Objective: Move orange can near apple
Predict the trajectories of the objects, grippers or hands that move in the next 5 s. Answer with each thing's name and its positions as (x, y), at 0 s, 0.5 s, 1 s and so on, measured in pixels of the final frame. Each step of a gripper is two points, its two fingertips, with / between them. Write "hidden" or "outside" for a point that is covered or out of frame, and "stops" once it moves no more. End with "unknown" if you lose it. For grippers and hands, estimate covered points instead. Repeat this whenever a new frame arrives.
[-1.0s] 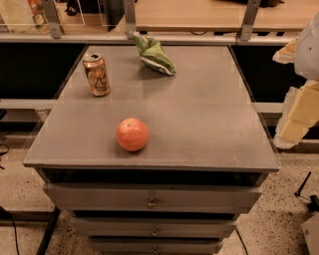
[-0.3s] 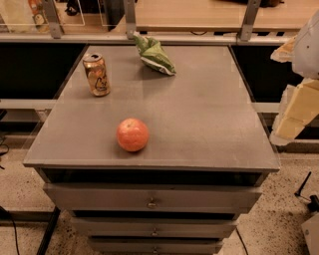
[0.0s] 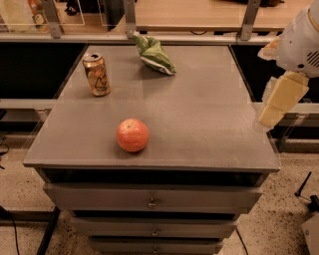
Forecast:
robot gripper: (259, 127)/(260, 54) (223, 101)/(230, 48) (199, 92)/(209, 46) (183, 91)/(195, 46) (167, 90)/(181, 47) (146, 85)/(166, 43) (129, 75)/(153, 35) (117, 73)/(141, 33) (106, 76)/(127, 37) (98, 81)/(117, 43) (91, 84)/(109, 46)

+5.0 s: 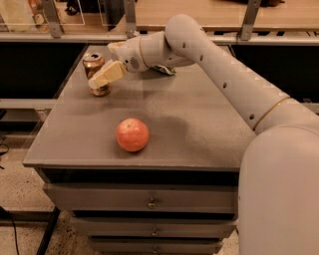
orange soda can: (97, 75) (97, 75) (97, 74) (103, 73) (118, 73) (129, 83) (137, 93) (144, 97) (154, 103) (166, 117) (167, 120)
red apple: (133, 135) (133, 135) (133, 135) (133, 135) (133, 135) (133, 135) (133, 135) (132, 136) (131, 142) (130, 138) (130, 139)
robot gripper: (91, 84)/(109, 46) (87, 78)/(101, 53) (88, 73)/(100, 54) (94, 72)/(106, 53) (108, 72)/(120, 52) (119, 81)/(132, 62) (128, 91)/(142, 71) (134, 97)/(149, 74) (143, 104)/(161, 79) (148, 125)/(172, 79) (151, 137)/(180, 81)

